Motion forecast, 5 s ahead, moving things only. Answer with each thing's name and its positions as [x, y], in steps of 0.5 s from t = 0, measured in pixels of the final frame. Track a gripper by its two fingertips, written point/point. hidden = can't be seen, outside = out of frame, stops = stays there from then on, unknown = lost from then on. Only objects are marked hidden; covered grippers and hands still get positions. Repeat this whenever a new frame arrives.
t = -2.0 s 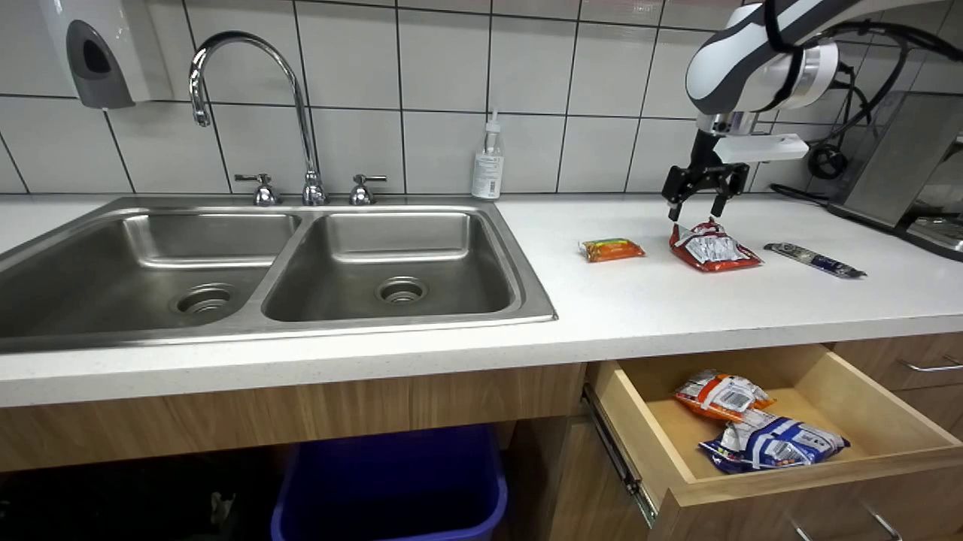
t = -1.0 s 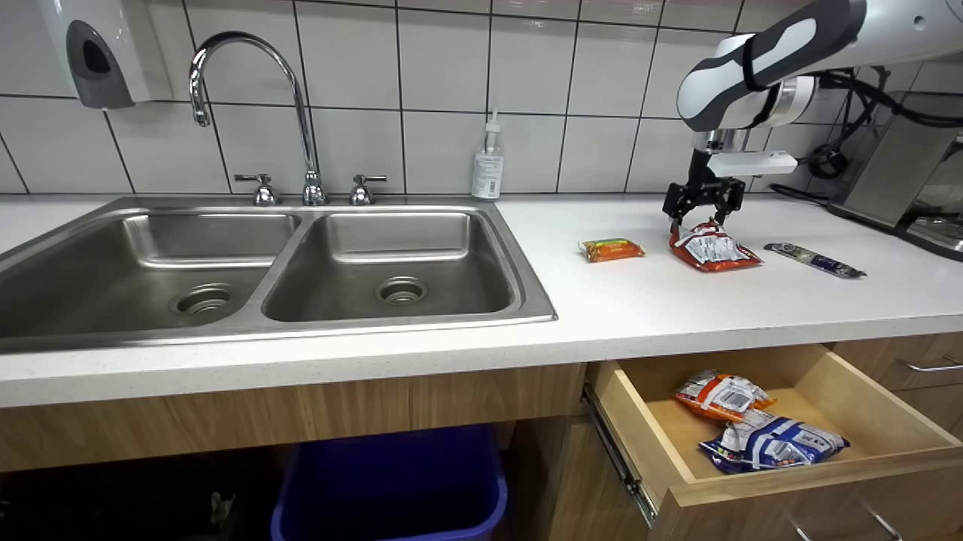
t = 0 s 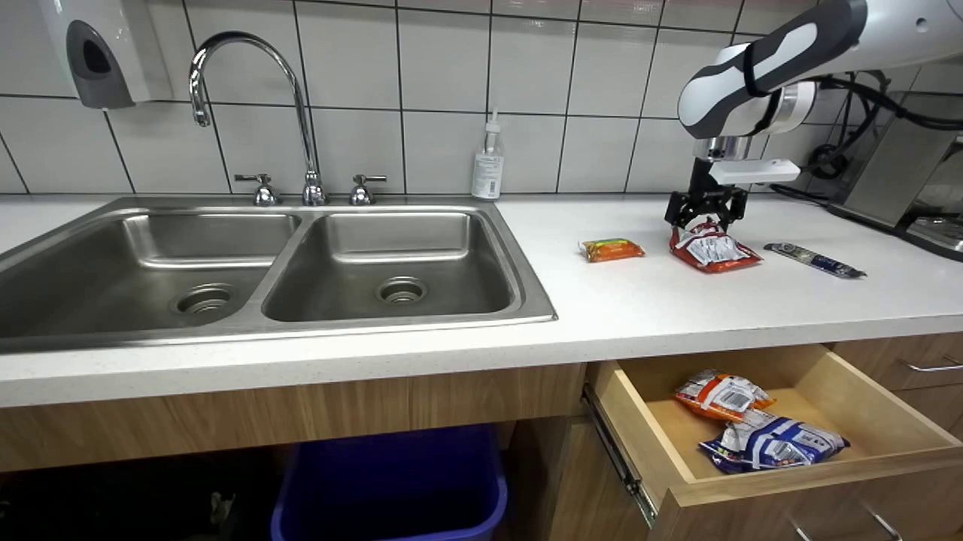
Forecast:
red snack bag: [712, 246] [716, 254] [723, 270] [731, 288] [739, 307] [723, 356] [687, 413] [677, 410] stops
gripper: [719, 240]/[681, 245] [721, 245]/[683, 249] [729, 255]/[688, 260] [740, 274]/[696, 279] [744, 291]/[696, 296] [750, 304]/[698, 310] [769, 312]/[713, 318] [781, 311]/[723, 316] [789, 303]/[731, 308] [800, 304]/[742, 309] [834, 320]/[777, 328]

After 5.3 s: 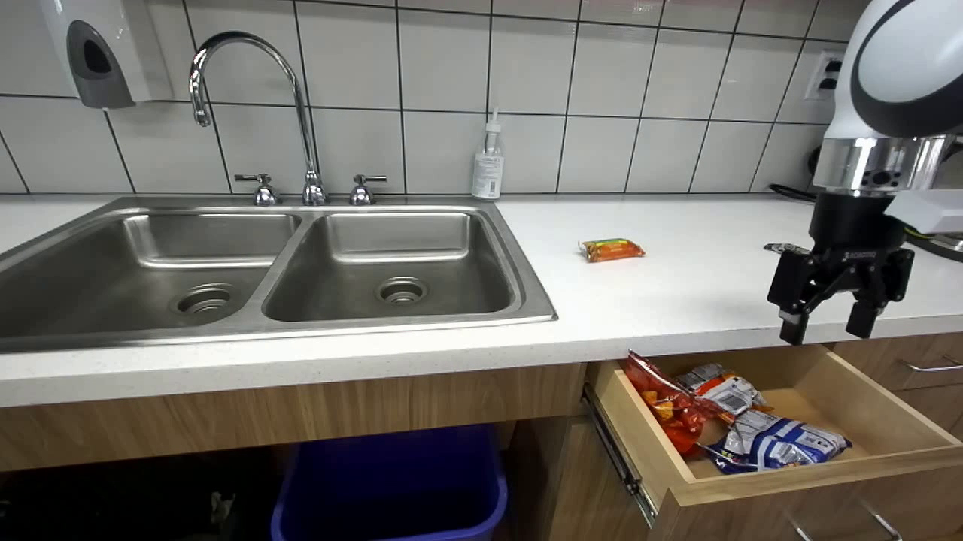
orange snack bag: [721, 392] [721, 392] [721, 392] [721, 392] [721, 392] [721, 392] [721, 392] [720, 391] [714, 385] [708, 379] [702, 373]
blue and white snack bag: [776, 443] [776, 443] [776, 443] [776, 443] [776, 443] [776, 443] [776, 443] [775, 442] [767, 433] [759, 424] [750, 416]
gripper: [852, 334]/[794, 342] [893, 375]/[830, 386] [938, 422]/[868, 435] [937, 427]/[864, 437] [948, 462]/[872, 471] outside/[889, 514] outside/[893, 532] [935, 500]/[863, 518] [910, 483]/[844, 503] [895, 468]/[830, 486] [882, 454]/[819, 471]

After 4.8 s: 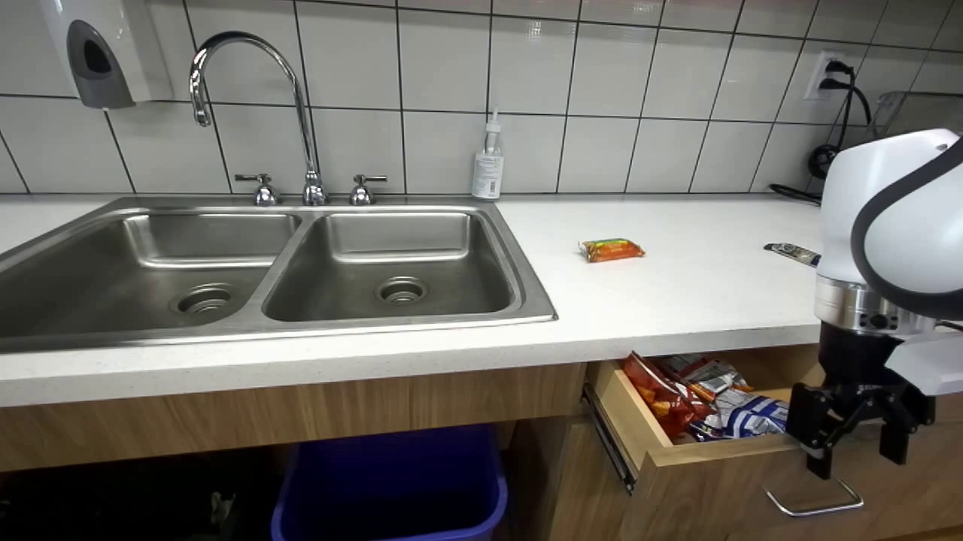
red snack bag: [667, 400] [664, 397] [662, 395] [657, 390] [652, 385] [647, 381] [642, 377] stops
wooden drawer: [769, 440] [764, 437] [759, 434] [752, 428] [746, 422] [739, 415] [733, 409] [728, 404] stops
orange snack bag: [704, 376] [698, 369] [692, 363] [685, 356] [678, 349] hidden hidden hidden hidden hidden hidden
blue and white snack bag: [754, 419] [745, 411] [736, 403] [726, 394] [717, 387] [708, 379] [701, 373] [694, 367] stops
gripper: [886, 458]/[822, 475] [874, 445]/[811, 461] [864, 435]/[805, 451] [850, 423]/[794, 439] [838, 412]/[783, 428] [826, 402]/[773, 418] [815, 393]/[764, 409] [809, 388]/[759, 404] [806, 386]/[757, 401] stops

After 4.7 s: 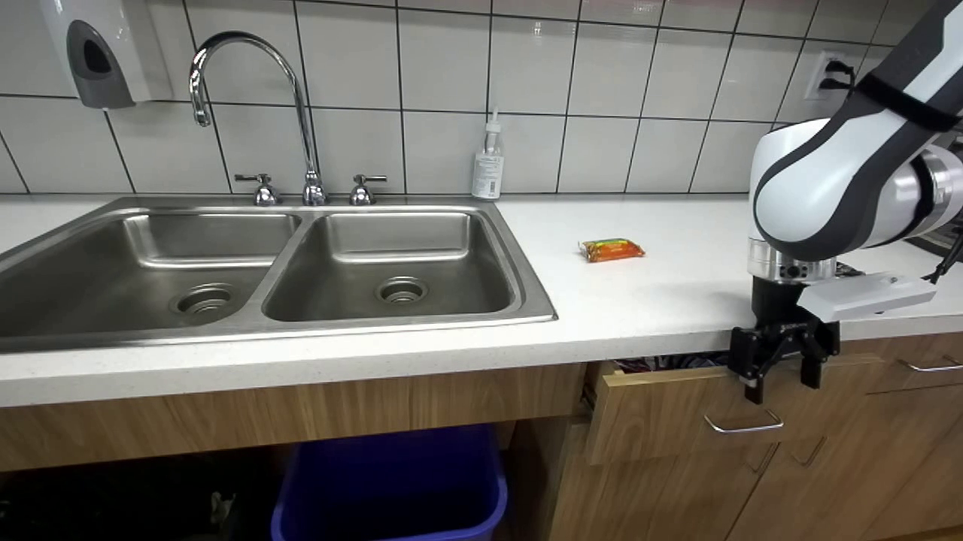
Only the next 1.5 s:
gripper: [805, 386]/[757, 402] [799, 385]/[751, 402] [801, 372]/[753, 389] [803, 356]/[754, 373]

